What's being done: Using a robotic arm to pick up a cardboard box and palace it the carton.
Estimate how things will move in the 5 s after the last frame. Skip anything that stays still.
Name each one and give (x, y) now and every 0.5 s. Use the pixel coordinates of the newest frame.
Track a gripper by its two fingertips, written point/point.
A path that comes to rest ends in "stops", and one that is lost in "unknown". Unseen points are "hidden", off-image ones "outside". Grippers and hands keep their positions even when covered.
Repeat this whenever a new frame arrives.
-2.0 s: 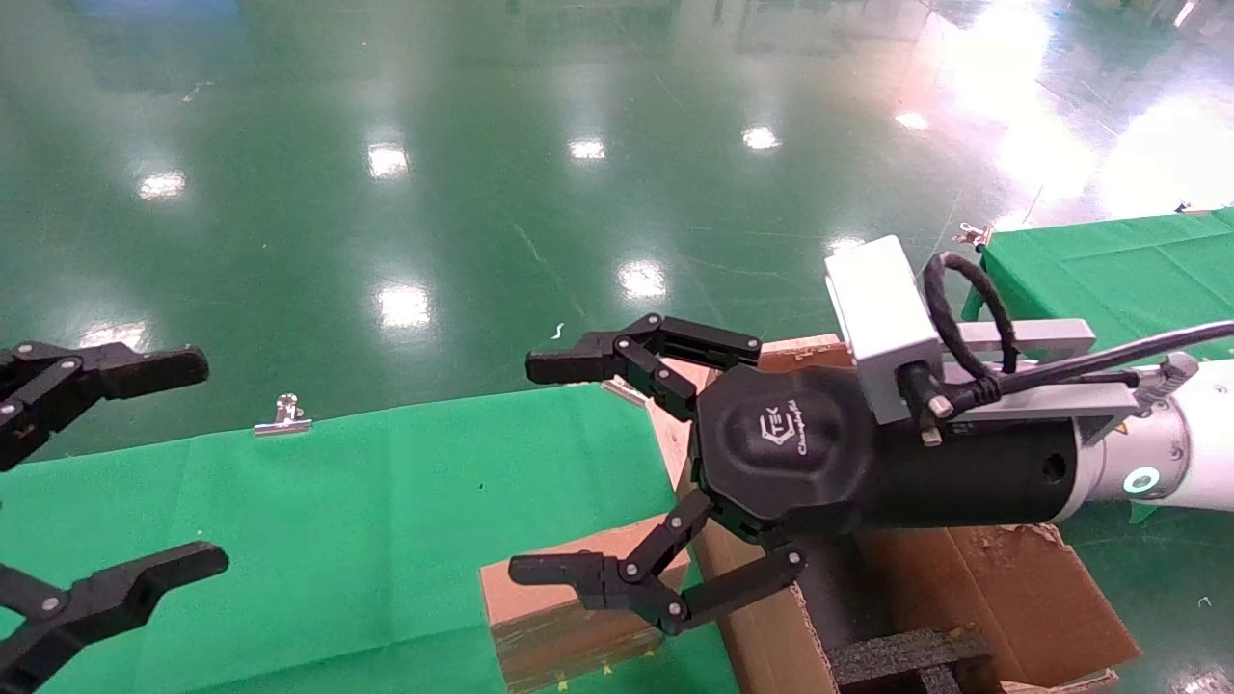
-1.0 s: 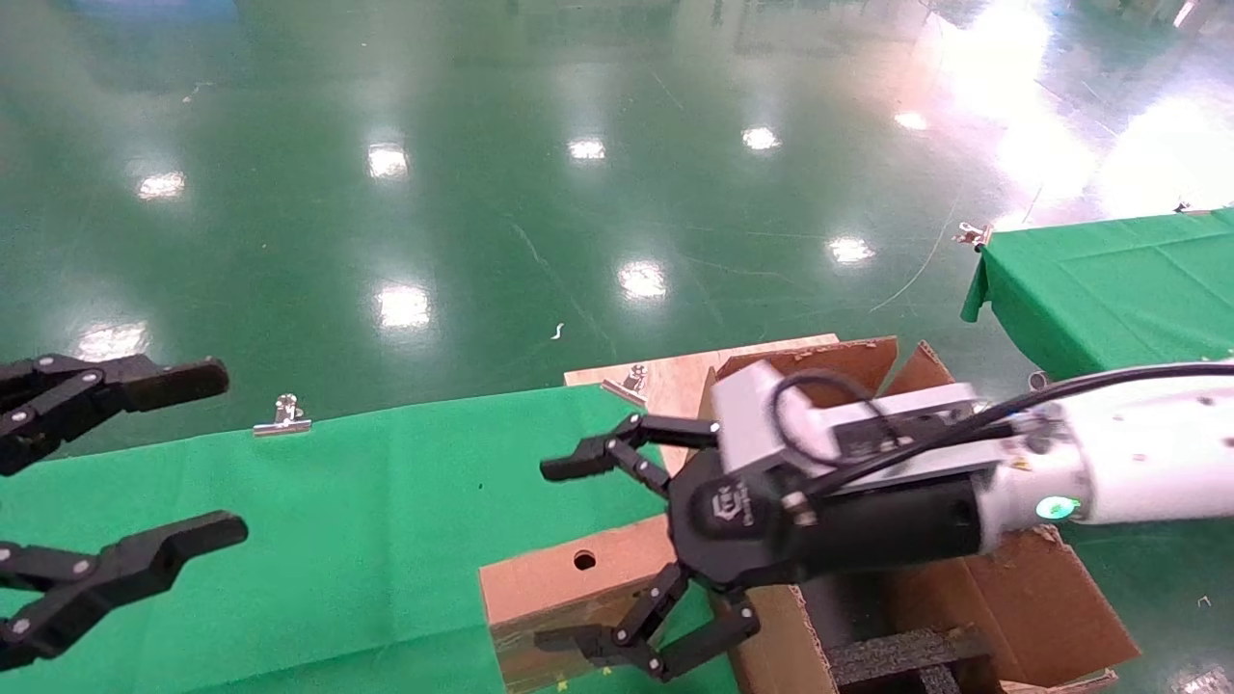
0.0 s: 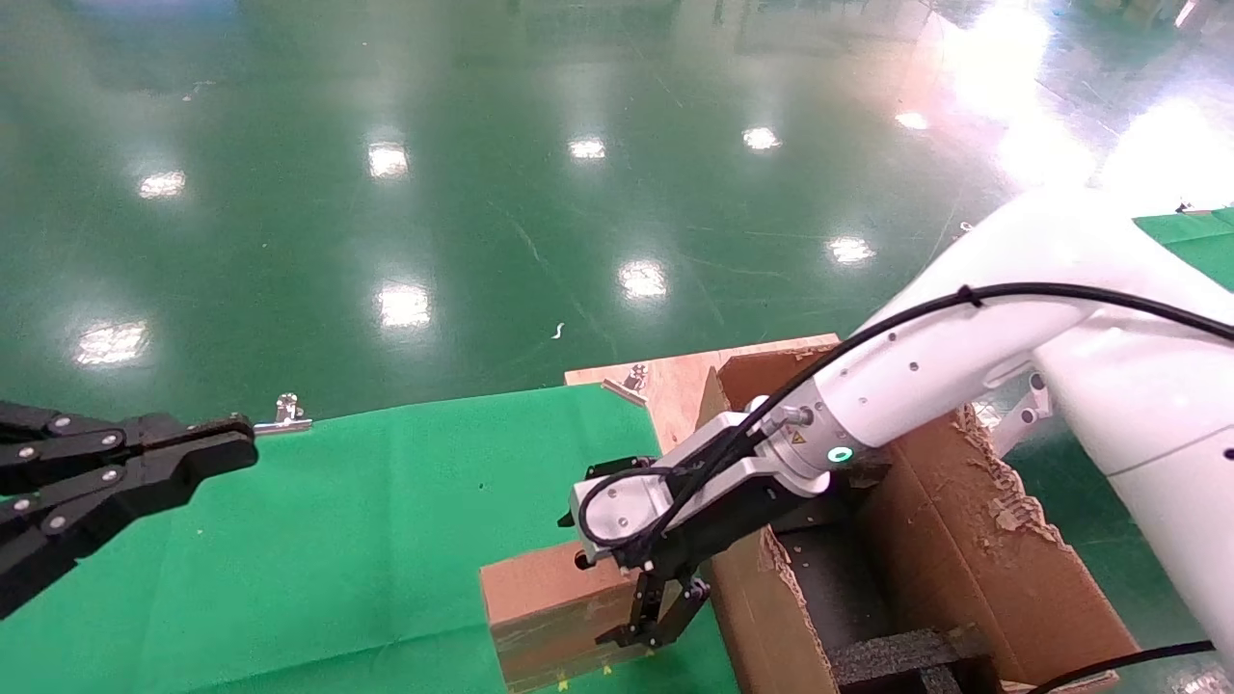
small cardboard box: (580, 605) (580, 605) (580, 605) (580, 607) (584, 611) (559, 449) (594, 326) (802, 305) (958, 418) (959, 445) (960, 472)
robot's left gripper: (96, 490)/(93, 466) (96, 482)/(95, 473) (95, 492)/(92, 464) (86, 530)/(76, 435) (59, 576)/(46, 410) (44, 594)/(32, 402) stops
robot's right gripper: (604, 628)/(573, 536) (625, 627)/(587, 542) (624, 627)/(587, 545) (615, 619)/(588, 557) (600, 593)/(588, 564) (587, 433)/(582, 411) (640, 310)/(638, 288) (835, 293)/(836, 272) (989, 400)/(992, 381) (1010, 453)/(1013, 434) (995, 450)/(999, 433)

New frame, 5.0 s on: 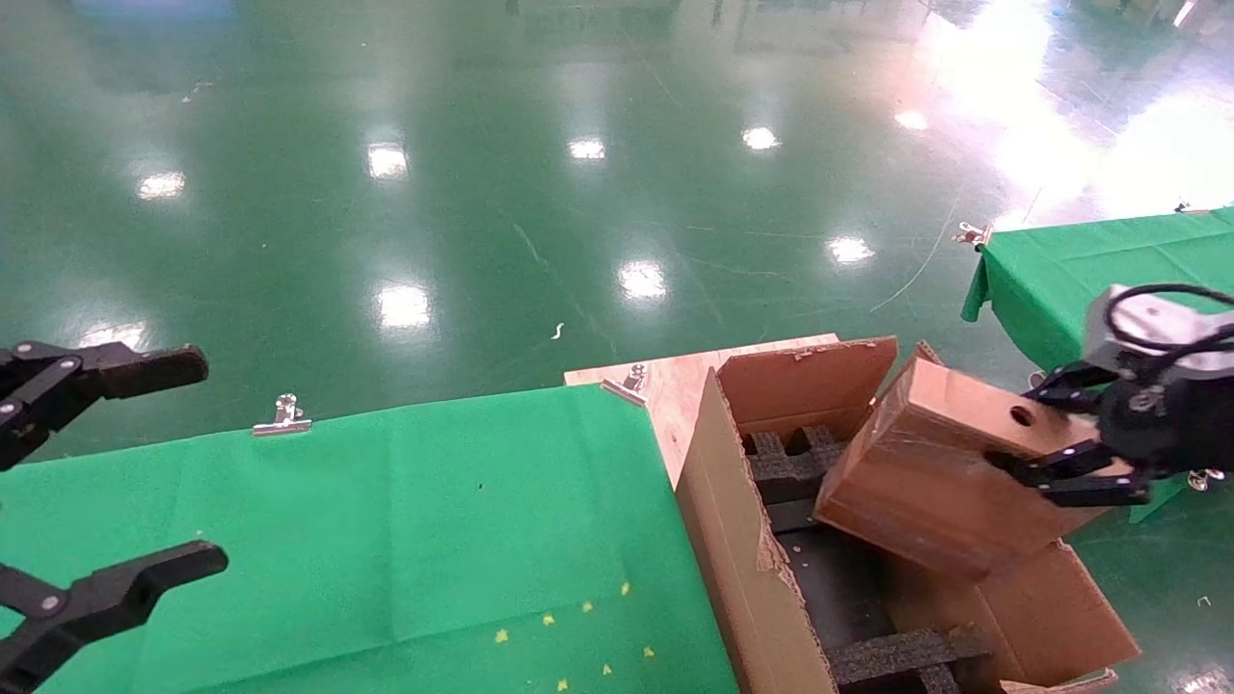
small cardboard box: (960, 472) (955, 478) (977, 484) (986, 499) (972, 507) (953, 502) (935, 518) (927, 538) (922, 548) stops
robot's right gripper: (995, 450)/(999, 433) (974, 457)/(985, 448) (999, 458)/(1014, 453) (993, 474)/(1009, 471) (983, 483)/(997, 480) (956, 476)/(968, 474) (934, 498)/(945, 495) (926, 528)/(936, 526) (916, 547)/(926, 544) (912, 550)/(922, 548) (907, 541)/(926, 536)

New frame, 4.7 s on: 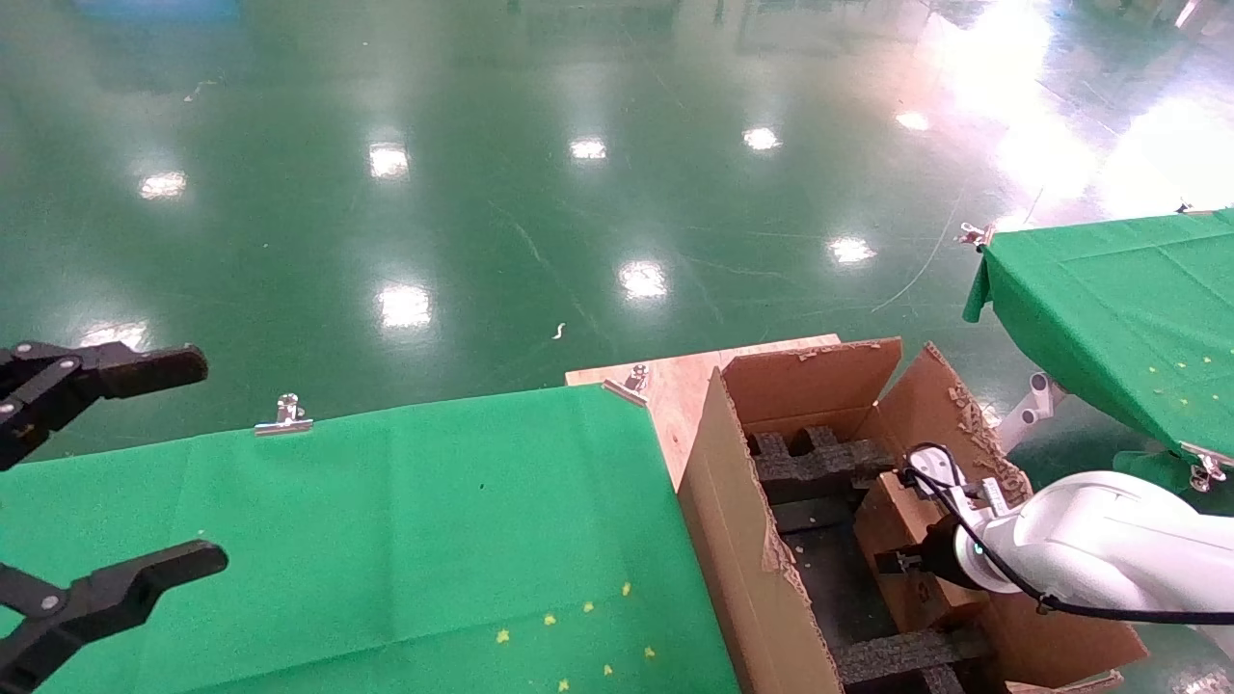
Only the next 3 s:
small cardboard box: (920, 551) (914, 549) (904, 564) stops
robot's right gripper: (912, 549)/(923, 547) (902, 530)/(929, 523) (864, 438)/(915, 424) (805, 301)/(871, 284) (788, 265)/(855, 250) (737, 329)/(798, 306) (652, 409)/(703, 370)

